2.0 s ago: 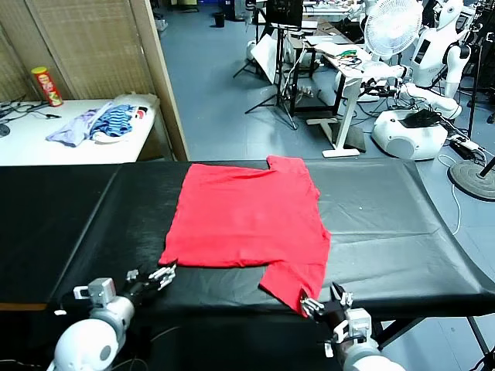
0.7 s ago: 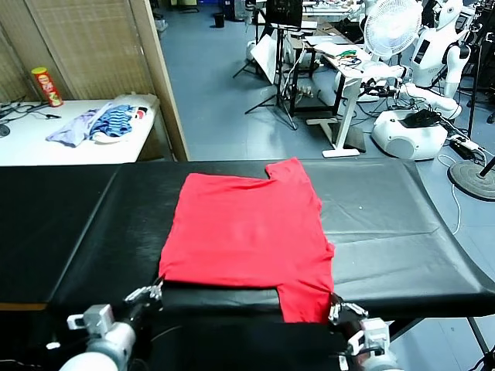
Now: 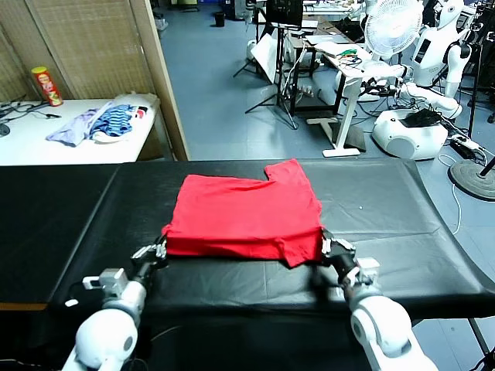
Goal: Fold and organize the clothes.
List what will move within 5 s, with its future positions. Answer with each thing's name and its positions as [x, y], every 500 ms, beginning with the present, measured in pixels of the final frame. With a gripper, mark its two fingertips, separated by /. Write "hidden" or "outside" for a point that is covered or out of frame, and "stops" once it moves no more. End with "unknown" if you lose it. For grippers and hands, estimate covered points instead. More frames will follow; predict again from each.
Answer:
red T-shirt: [249, 216] [248, 213] [248, 213] [247, 217] [243, 228] [240, 240] [237, 247] stops
robot's left gripper: [171, 236]/[173, 236] [159, 235]/[178, 235] [156, 248]/[183, 248] [174, 252]/[177, 251] [164, 264]/[166, 264] [153, 296]/[161, 296] [129, 280]/[162, 283] [153, 218]/[180, 218] [163, 206]/[187, 206] [172, 211]/[180, 211] [174, 207]/[176, 207]
robot's right gripper: [312, 218]/[310, 219] [328, 222]/[303, 227] [326, 242]/[303, 247] [320, 245]/[317, 246] [322, 264]/[319, 265] [331, 283]/[312, 289] [349, 230]/[319, 236] [325, 190]/[300, 194] [304, 187]/[282, 189] [289, 193]/[283, 194] [285, 184]/[283, 184]

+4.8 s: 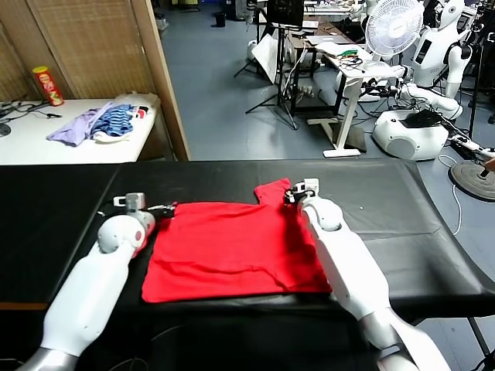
red T-shirt: [237, 247] [234, 243] [231, 247] [232, 253] [233, 259] [234, 264] [233, 262] [230, 258] stops
robot's left gripper: [178, 212]/[180, 212] [168, 200]/[170, 200] [158, 211]/[160, 211] [152, 236]/[155, 236] [147, 261]/[158, 263] [146, 244]/[175, 245] [155, 245]/[167, 245] [150, 234]/[152, 234] [137, 234]/[162, 232] [141, 257]/[168, 253] [158, 258]/[161, 258]
robot's right gripper: [286, 190]/[284, 190] [289, 181]/[287, 181] [301, 202]/[299, 202] [306, 231]/[303, 232] [315, 237]/[302, 241] [323, 216]/[296, 220] [306, 222]/[292, 225] [299, 219]/[297, 219] [320, 216]/[294, 219] stops

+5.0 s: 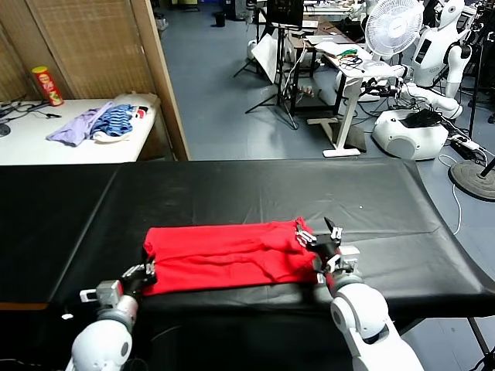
red T-shirt: [231, 255] [182, 250] [195, 248] [206, 247] [209, 247] [208, 248] [208, 248] [208, 248] [209, 248] [193, 245] [152, 234]
robot's left gripper: [158, 258]/[161, 258] [107, 237]/[110, 237] [166, 239]/[169, 239] [218, 230]/[221, 230] [226, 231]/[234, 230] [209, 225]/[235, 220] [168, 236]/[195, 231] [164, 249]/[184, 237] [174, 250]/[178, 246] [161, 241]/[163, 240] [104, 212]/[107, 213]
robot's right gripper: [320, 218]/[292, 221] [320, 219]/[292, 221] [324, 225]/[295, 227] [326, 226]/[297, 228] [316, 225]/[288, 228] [270, 218]/[243, 227] [256, 225]/[232, 240] [269, 210]/[242, 220] [282, 206]/[253, 215] [304, 217]/[275, 223] [311, 217]/[282, 223]

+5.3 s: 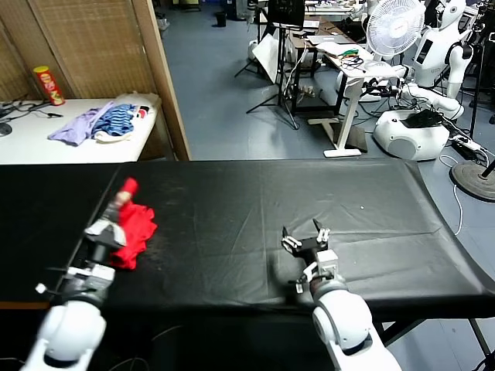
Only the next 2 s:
red T-shirt: [128, 228] [160, 237] [192, 245] [203, 242] [211, 241]
robot's left gripper: [111, 207]/[114, 209] [215, 233]/[218, 233] [223, 219]/[250, 222] [205, 220]/[233, 222] [192, 230]/[221, 232]
robot's right gripper: [309, 220]/[279, 226] [298, 226]/[269, 233] [259, 244]/[233, 250] [242, 244]/[236, 245] [269, 228]/[256, 233]

